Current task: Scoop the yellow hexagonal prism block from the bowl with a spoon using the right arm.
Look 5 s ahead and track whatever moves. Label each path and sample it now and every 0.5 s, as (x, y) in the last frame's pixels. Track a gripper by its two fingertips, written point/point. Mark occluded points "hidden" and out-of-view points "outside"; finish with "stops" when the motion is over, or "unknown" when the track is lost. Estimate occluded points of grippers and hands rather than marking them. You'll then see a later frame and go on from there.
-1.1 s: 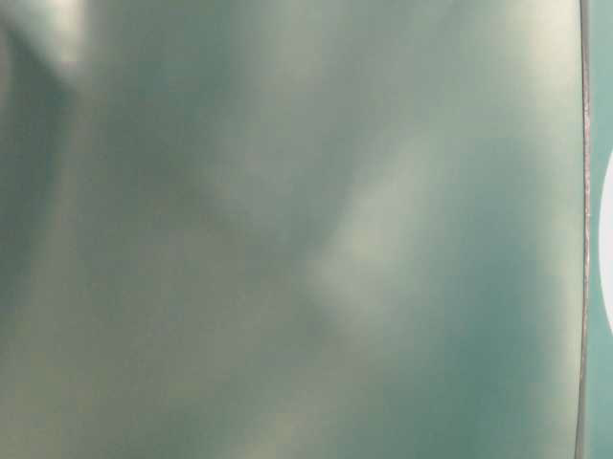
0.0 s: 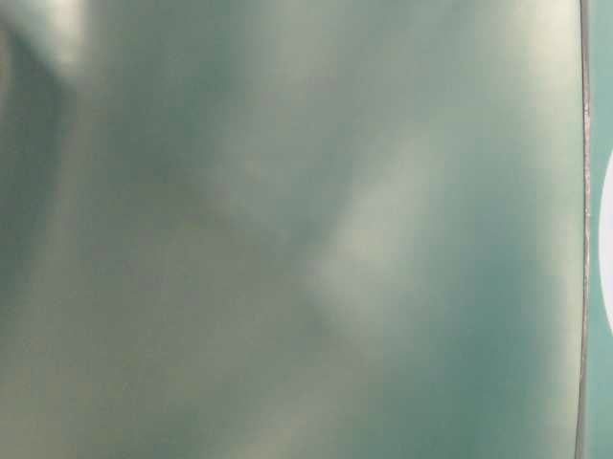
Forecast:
red spoon: hidden hidden hidden hidden hidden hidden hidden hidden hidden (575, 56) (573, 95)
robot's right gripper: outside outside outside outside outside outside outside outside outside (516, 15)/(512, 37) (555, 89)/(546, 101)

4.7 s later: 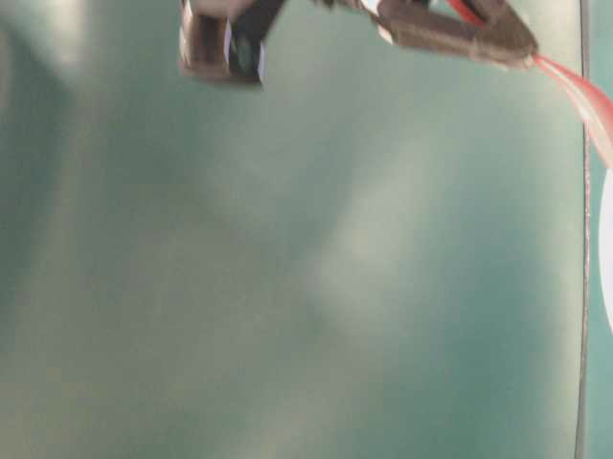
red spoon: (565, 82) (580, 105) (597, 120) (604, 147) (604, 184) (589, 182) (590, 152) hidden hidden hidden (580, 203)
robot's right gripper: (521, 51)/(517, 67) (569, 107)/(557, 119) (607, 111)/(591, 122) outside outside/(601, 211) (594, 213)/(578, 212) (583, 153)/(574, 153) outside/(608, 158) outside outside/(603, 223) (587, 223)/(576, 213)

